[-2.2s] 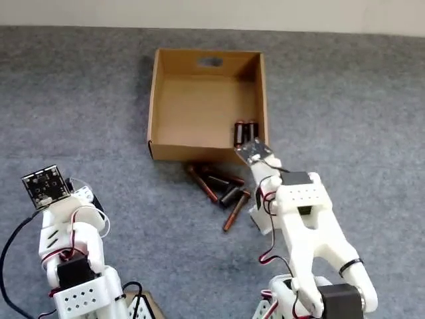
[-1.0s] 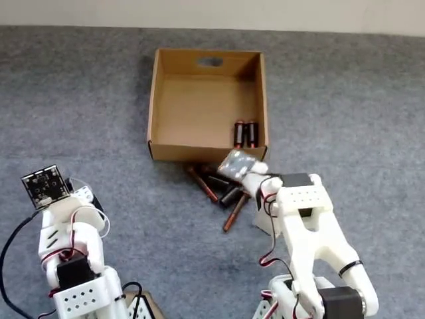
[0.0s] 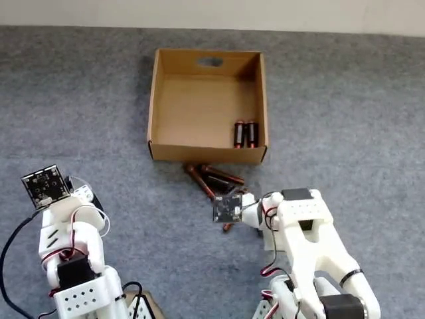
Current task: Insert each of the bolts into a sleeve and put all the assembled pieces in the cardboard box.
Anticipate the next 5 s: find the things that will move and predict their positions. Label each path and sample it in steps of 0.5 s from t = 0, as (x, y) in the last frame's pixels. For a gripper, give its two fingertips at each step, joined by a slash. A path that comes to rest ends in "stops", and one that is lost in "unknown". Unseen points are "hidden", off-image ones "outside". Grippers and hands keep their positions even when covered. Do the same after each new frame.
black sleeve: (263, 227) hidden hidden hidden hidden (273, 201) stops
left gripper: (66, 179)/(72, 177) (67, 179)/(72, 177) (68, 179)/(73, 177) (80, 182)/(85, 181) (103, 188)/(109, 188) (110, 189)/(116, 190) (111, 181)/(117, 182) (128, 179)/(137, 180) (155, 182)/(169, 181) (182, 184)/(201, 182) (189, 183)/(206, 180)
right gripper: (266, 233)/(266, 220) (270, 225)/(275, 216) (275, 217)/(285, 213) (275, 212)/(288, 211) (270, 210)/(283, 209) (267, 205)/(281, 203) stops

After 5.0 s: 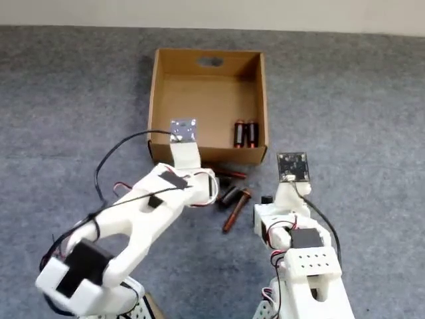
copper bolt: hidden hidden (179, 209) (174, 221) (172, 222) (171, 221) (170, 220) (166, 225) stops
left gripper: (189, 183)/(206, 180) (187, 184)/(197, 184) (177, 196)/(187, 198) (174, 204)/(186, 206) (170, 203)/(186, 203) (170, 202)/(188, 203) (170, 202)/(185, 203) (158, 208)/(174, 208) (154, 207)/(172, 207) (153, 209)/(172, 209) (152, 213)/(171, 213)

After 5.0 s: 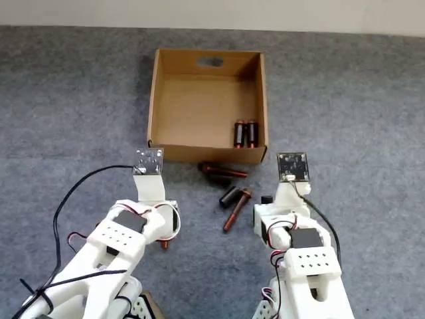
copper bolt: (165, 226) (165, 226) (165, 226) (165, 226) (166, 222) (168, 212) (171, 190) (176, 161) (204, 135) (238, 127) (243, 122)
black sleeve: (273, 201) (273, 201) (273, 201) (273, 201) (273, 201) (273, 199) (263, 187) (246, 167) (239, 158) hidden (239, 158)
left gripper: (152, 213)/(171, 213) (155, 215)/(174, 215) (156, 213)/(173, 213) (159, 210)/(173, 210) (162, 204)/(172, 205) (164, 192)/(175, 193) (166, 172)/(179, 173) (167, 146)/(182, 147) (197, 120)/(212, 124) (232, 111)/(248, 116) (238, 106)/(254, 110)
right gripper: (267, 205)/(281, 204) (267, 205)/(281, 204) (267, 205)/(281, 204) (267, 205)/(281, 204) (267, 205)/(281, 203) (267, 203)/(281, 202) (256, 190)/(271, 188) (237, 168)/(253, 165) (229, 159)/(246, 155) stops

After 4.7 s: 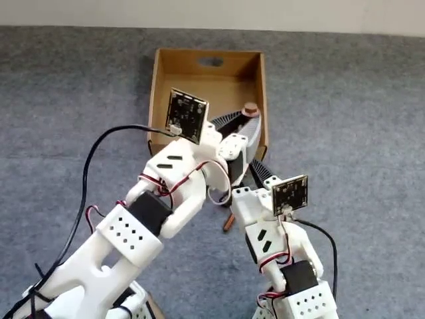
copper bolt: (248, 128) (240, 118) (238, 121) (238, 127) (235, 139) (233, 147) (233, 151) (233, 155) (233, 157) (235, 159) (236, 161)
left gripper: (243, 112)/(258, 116) (235, 102)/(251, 105) (232, 105)/(248, 108) (232, 111)/(248, 115) (229, 124)/(245, 128) (226, 133)/(241, 137) (226, 137)/(241, 141) (225, 141)/(241, 145) (202, 148)/(216, 151) (163, 157)/(175, 159) (124, 166)/(134, 166)

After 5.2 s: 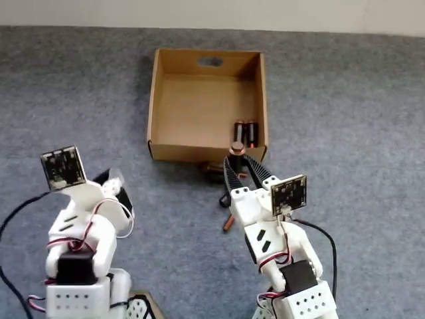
copper bolt: (236, 161) (242, 155) (237, 132) (215, 86) hidden (222, 124) (224, 127) (226, 131) (228, 134) hidden hidden
black sleeve: (237, 159) (242, 152) (237, 130) (214, 84) hidden (222, 118) (224, 123) (226, 128) (228, 134) hidden hidden
left gripper: (109, 170)/(118, 169) (105, 187)/(112, 187) (102, 197)/(109, 197) stops
right gripper: (227, 159)/(244, 156) (232, 152)/(252, 148) (227, 130)/(247, 126) (209, 87)/(224, 83) (211, 110)/(224, 109) (217, 119)/(230, 119) (218, 119)/(233, 119) (219, 119)/(235, 119) (220, 120)/(238, 119) (218, 128)/(236, 126) (216, 137)/(233, 133)

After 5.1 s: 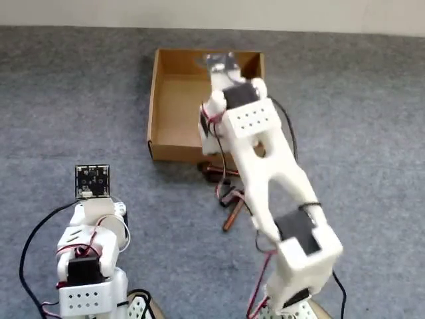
right gripper: (215, 138)/(233, 134) (212, 173)/(229, 169) (212, 176)/(228, 173) (213, 174)/(230, 174) (215, 175)/(232, 174) (214, 178)/(230, 173) (214, 182)/(229, 174) (211, 187)/(224, 176) (203, 191)/(215, 180) (201, 191)/(214, 181) (193, 195)/(204, 185)

